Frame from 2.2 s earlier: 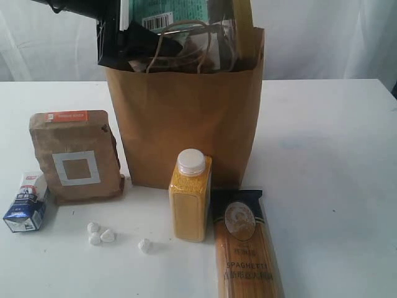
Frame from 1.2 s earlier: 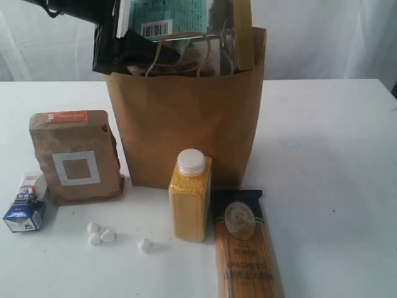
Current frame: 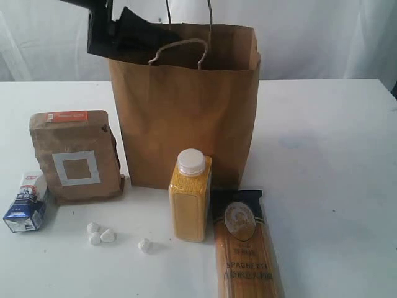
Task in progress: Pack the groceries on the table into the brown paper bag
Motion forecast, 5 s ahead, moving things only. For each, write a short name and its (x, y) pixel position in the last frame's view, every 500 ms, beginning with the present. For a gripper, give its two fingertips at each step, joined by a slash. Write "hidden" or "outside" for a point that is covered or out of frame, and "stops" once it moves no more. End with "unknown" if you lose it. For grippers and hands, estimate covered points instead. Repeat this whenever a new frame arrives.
robot's left gripper: outside/(182, 35) outside outside outside outside outside outside outside outside outside outside

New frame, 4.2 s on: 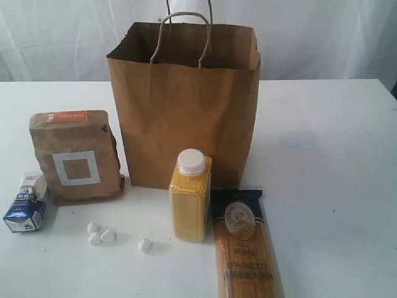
robot's right gripper: outside outside (342, 117)/(342, 117) (269, 199)/(269, 199) (157, 170)/(186, 155) (139, 194)/(197, 169) (157, 165)/(215, 151) (157, 153)/(212, 151) (164, 165)/(216, 161) (169, 176)/(219, 174) (169, 193)/(211, 189)

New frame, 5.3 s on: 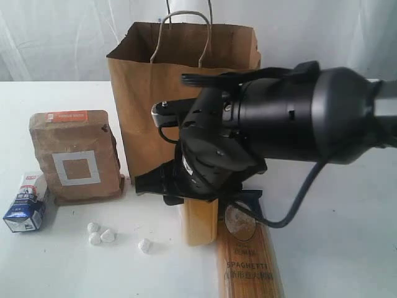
yellow grain bottle with white cap: (199, 202) (249, 157) (298, 112) (345, 58) (368, 4) hidden hidden (372, 0) hidden hidden hidden
robot's right gripper: (175, 193)/(211, 186) (190, 181)/(232, 167) (236, 156)/(284, 142) (347, 39)/outside outside outside outside outside outside outside outside

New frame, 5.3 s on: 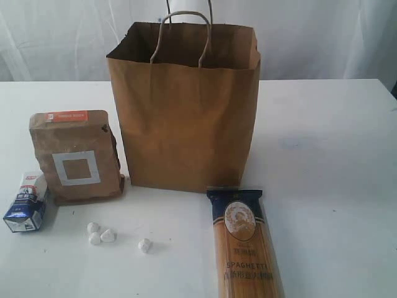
yellow grain bottle with white cap: hidden (172, 0) (180, 18) (192, 42) (191, 46) (192, 48) hidden hidden hidden hidden hidden
robot's right gripper: outside outside outside (190, 32)/(209, 22) (189, 36)/(209, 30) (190, 39)/(211, 34) (186, 39)/(213, 33) (182, 43)/(208, 41) outside outside outside

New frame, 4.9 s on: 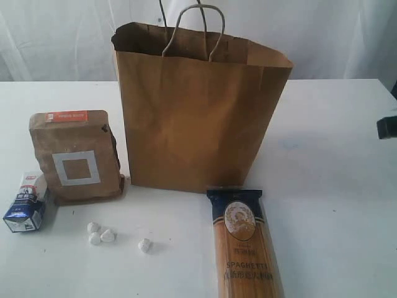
robot's left gripper: outside outside outside outside outside outside outside outside outside outside (9, 130)/(12, 131)

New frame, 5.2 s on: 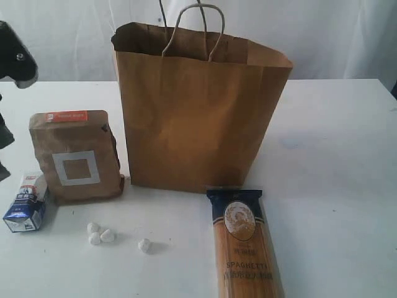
brown coffee pouch with white square: (76, 157) (76, 157) (76, 157) (76, 157) (79, 158) (75, 162) (57, 97) (52, 22) hidden hidden (189, 0)
small blue and white milk carton: (27, 203) (27, 203) (27, 203) (27, 203) (27, 203) (26, 203) (0, 218) stops
robot's left gripper: (6, 134)/(8, 136) (36, 102)/(55, 154) (56, 75)/(75, 133) (74, 122)/(81, 168) (83, 139)/(90, 177) (77, 148)/(81, 173) (52, 76)/(64, 105) outside outside outside outside

